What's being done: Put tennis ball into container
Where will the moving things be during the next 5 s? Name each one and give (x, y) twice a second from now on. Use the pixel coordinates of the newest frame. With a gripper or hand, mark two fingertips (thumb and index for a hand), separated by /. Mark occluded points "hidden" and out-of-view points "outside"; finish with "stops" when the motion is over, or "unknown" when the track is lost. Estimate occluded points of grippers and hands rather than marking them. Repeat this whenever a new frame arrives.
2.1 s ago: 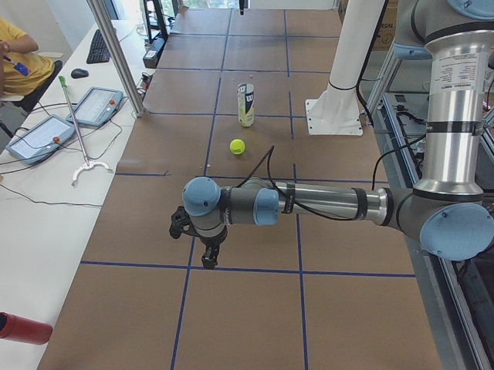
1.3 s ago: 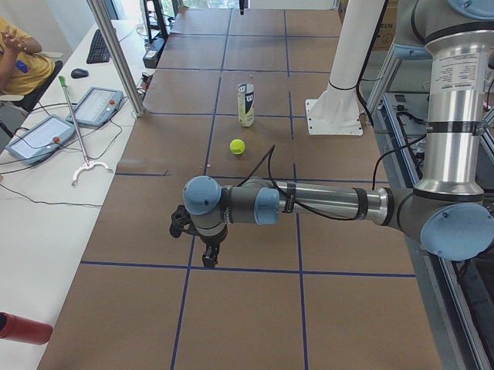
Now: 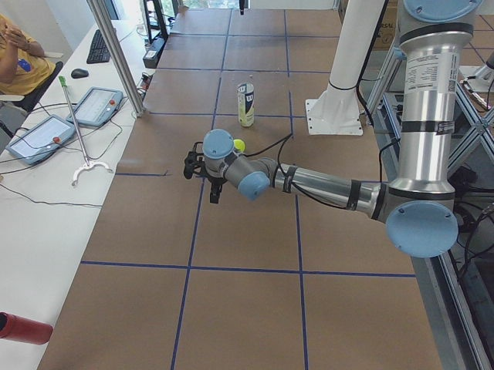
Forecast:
yellow tennis ball: (237, 146) (237, 146) (237, 146) (237, 146) (237, 146) (237, 146) (237, 146) (237, 146) (238, 133) (239, 120) (240, 102)
left gripper: (214, 203)/(217, 193) (223, 180)/(226, 171) (233, 156)/(235, 148) (239, 147)/(239, 139) (240, 153)/(240, 144) (240, 156)/(240, 146) (239, 156)/(240, 146) (238, 156)/(239, 146) (239, 142)/(241, 133) (240, 128)/(242, 120) (242, 110)/(242, 102)
hand on the left: (9, 29)/(19, 31) (37, 45)/(46, 47) (64, 60)/(73, 63) (78, 68)/(87, 71) stops

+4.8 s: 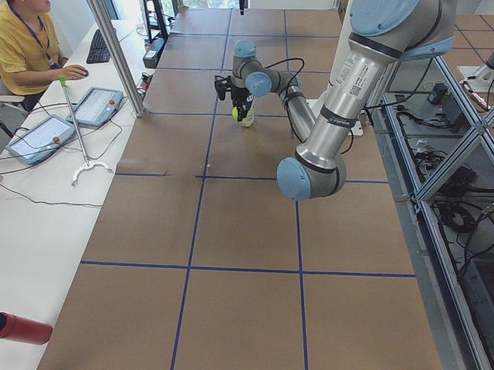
yellow tennis ball: (239, 113) (242, 91) (243, 77) (243, 79) (244, 80) (244, 82) (245, 85) (245, 88) stops
left gripper: (240, 121)/(242, 113) (244, 99)/(241, 91) (246, 85)/(240, 77) (247, 86)/(240, 79) (247, 88)/(241, 80) (246, 91)/(241, 83) (242, 97)/(240, 89) (238, 102)/(239, 96) (231, 119)/(234, 112) (206, 191)/(211, 181) (191, 254)/(196, 242)

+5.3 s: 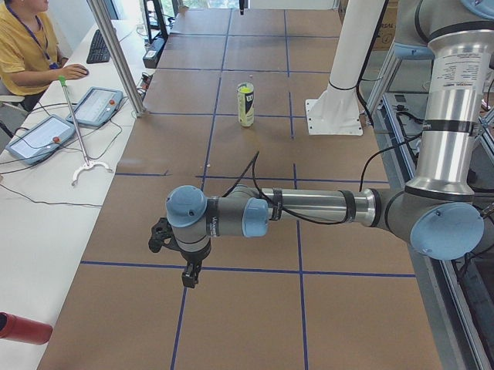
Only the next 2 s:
left gripper: (188, 288)/(194, 276) (191, 285)/(196, 274) (194, 282)/(198, 273) stops

